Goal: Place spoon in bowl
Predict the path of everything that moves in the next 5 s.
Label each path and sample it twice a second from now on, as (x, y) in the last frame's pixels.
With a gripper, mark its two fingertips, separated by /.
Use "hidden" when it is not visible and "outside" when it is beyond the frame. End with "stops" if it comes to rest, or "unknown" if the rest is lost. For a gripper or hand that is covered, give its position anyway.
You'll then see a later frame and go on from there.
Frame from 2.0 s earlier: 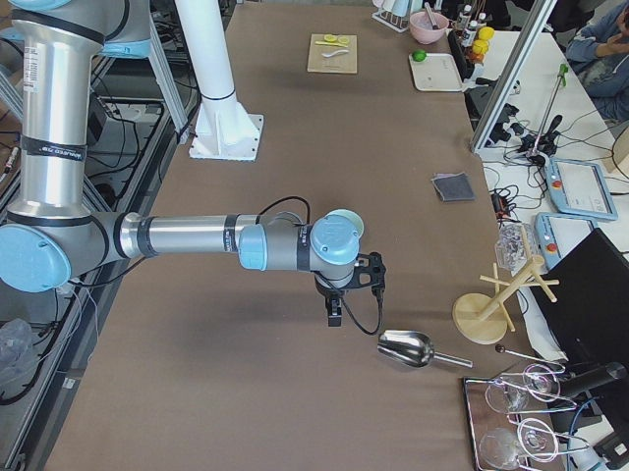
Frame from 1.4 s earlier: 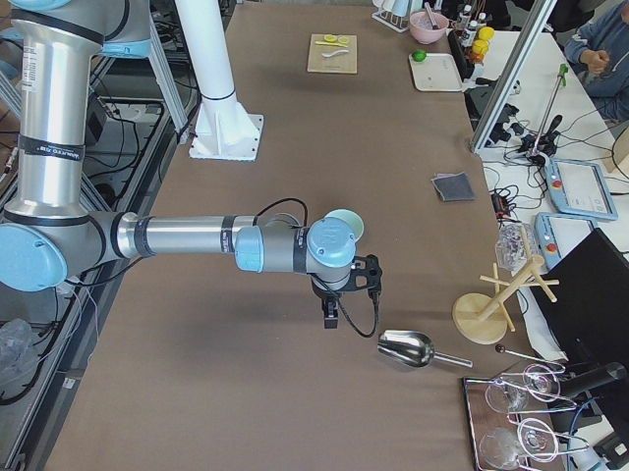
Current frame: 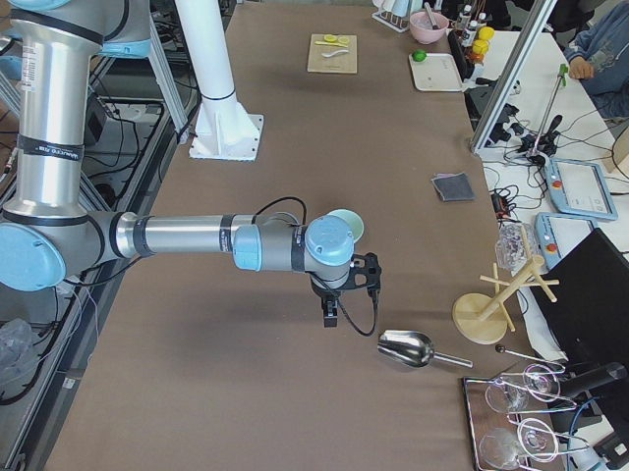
light green bowl: (343, 227) (343, 227) (343, 227) hidden hidden (343, 227) (345, 219) (347, 210) (349, 201) (342, 175) (334, 145)
robot's left gripper: outside outside outside outside outside (349, 9)/(349, 15) (349, 12)/(349, 18) (349, 12)/(349, 18) (344, 19)/(346, 25) (338, 33)/(341, 40) (336, 40)/(338, 47)
robot's right gripper: (328, 282)/(329, 317) (330, 280)/(332, 315) (331, 275)/(334, 310) (336, 254)/(339, 287) (339, 232)/(339, 260) (340, 229)/(340, 255) (343, 236)/(344, 260) (341, 242)/(341, 259) (344, 225)/(344, 226) (343, 175)/(343, 176) (330, 153)/(330, 154)

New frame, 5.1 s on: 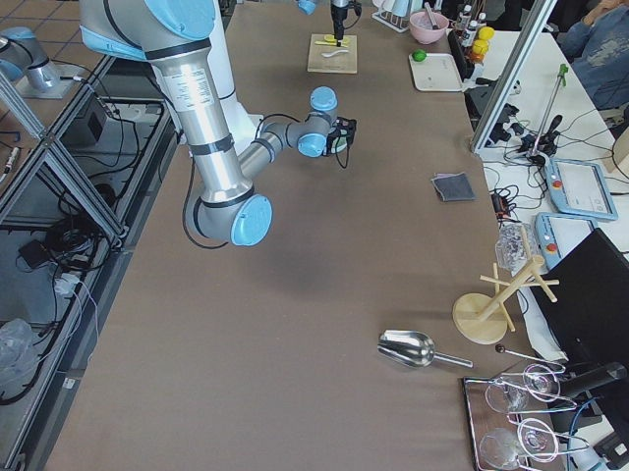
white spoon: (334, 53) (334, 53) (334, 53) (334, 53) (333, 51) (335, 60) (337, 73) (340, 85) (338, 102) (337, 120) (335, 135)
robot's left gripper: (335, 41)/(338, 48) (334, 46)/(336, 52) (334, 47)/(336, 54) (335, 49)/(337, 55) (336, 51)/(337, 55) (338, 53)/(338, 53) (345, 60)/(346, 60) (346, 85)/(346, 86) (341, 110)/(342, 111) (339, 118)/(342, 121) (342, 82)/(344, 90)
robot's right gripper: (329, 152)/(329, 153) (324, 147)/(323, 148) (325, 142)/(324, 151) (323, 127)/(319, 147) (326, 133)/(322, 153) (333, 146)/(329, 167) (339, 173)/(337, 197) (337, 207)/(338, 232) (333, 230)/(335, 258) (329, 242)/(331, 271) (331, 251)/(333, 282)

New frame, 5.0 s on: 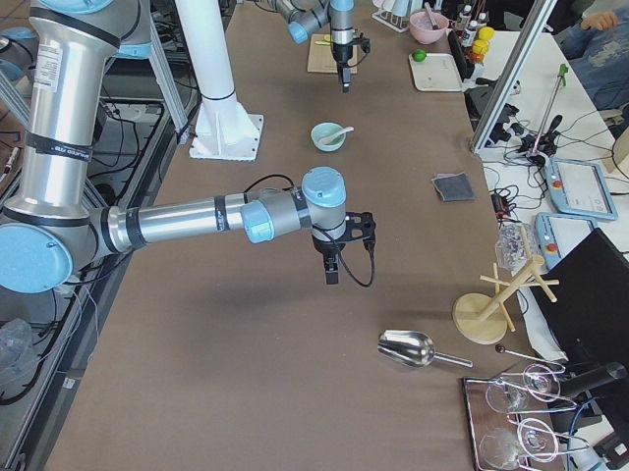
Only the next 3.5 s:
robot's left gripper: (341, 87)/(345, 94) (348, 47)/(345, 57) (356, 12)/(349, 20) outside outside stops
robot's right gripper: (331, 250)/(333, 280) (332, 269)/(336, 300) (327, 279)/(332, 312) (325, 281)/(331, 313) (325, 277)/(331, 310) (325, 272)/(330, 305) stops

